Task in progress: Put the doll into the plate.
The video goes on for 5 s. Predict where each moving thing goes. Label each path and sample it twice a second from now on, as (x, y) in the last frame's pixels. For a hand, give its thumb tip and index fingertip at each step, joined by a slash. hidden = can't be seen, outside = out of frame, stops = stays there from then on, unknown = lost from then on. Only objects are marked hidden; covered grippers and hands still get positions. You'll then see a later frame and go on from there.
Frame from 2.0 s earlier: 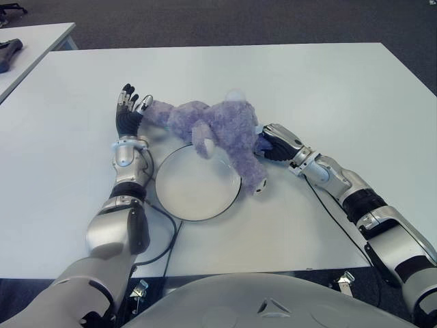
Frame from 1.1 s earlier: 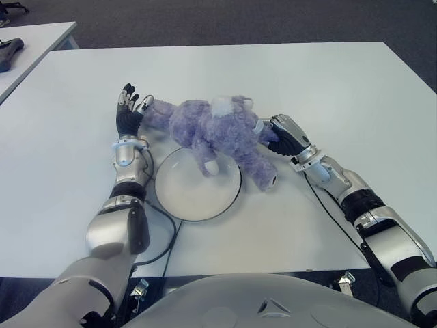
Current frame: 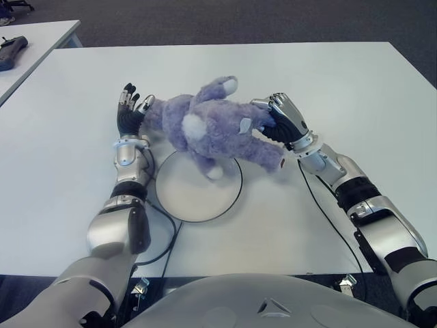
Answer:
purple plush bunny doll: (214, 128) (208, 135) (199, 151) (193, 164) (191, 168) stops
right robot hand: (251, 102)/(264, 111) (237, 100)/(254, 106) (221, 119)/(239, 120) (210, 135)/(227, 134) (207, 142)/(225, 140) (208, 147)/(224, 144) (210, 156)/(213, 148) (211, 167)/(204, 148) (213, 176)/(202, 147) (215, 185)/(199, 145) (215, 187)/(198, 145)

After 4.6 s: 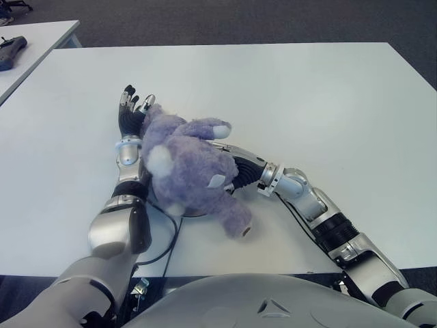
purple plush bunny doll: (190, 167) (188, 166) (186, 166) (184, 166) (184, 167) (186, 163) (190, 155) (192, 152) (194, 153) stops
right robot hand: (216, 187)/(199, 145) (214, 187)/(198, 145) (213, 187)/(197, 144) (212, 187)/(196, 144) (212, 186)/(195, 143) (214, 179)/(197, 135) (218, 162)/(202, 114) (221, 150)/(205, 100) (225, 141)/(206, 90) (229, 133)/(208, 81) (233, 120)/(212, 75)

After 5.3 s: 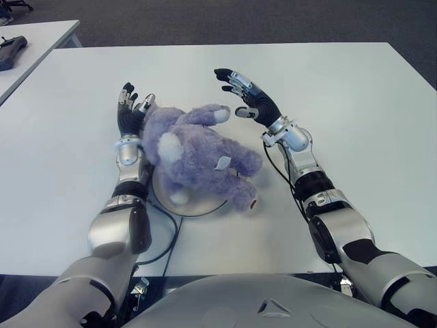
right robot hand: (236, 112)/(214, 71) (232, 98)/(219, 66) (232, 94)/(228, 69) (231, 95)/(232, 77) (235, 97)/(238, 84) (239, 96)/(244, 84) (244, 94)/(251, 83) (247, 92)/(256, 82) (250, 91)/(260, 82) (252, 90)/(264, 81) (249, 93)/(263, 82)

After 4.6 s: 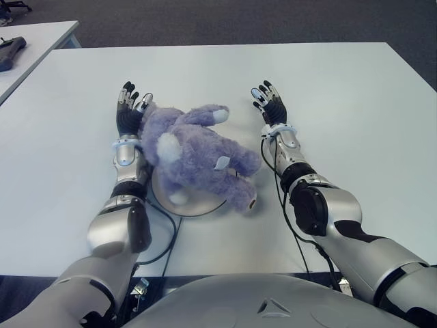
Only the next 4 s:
right robot hand: (253, 90)/(264, 81) (248, 93)/(262, 82) (243, 97)/(261, 82) (238, 100)/(259, 83) stops

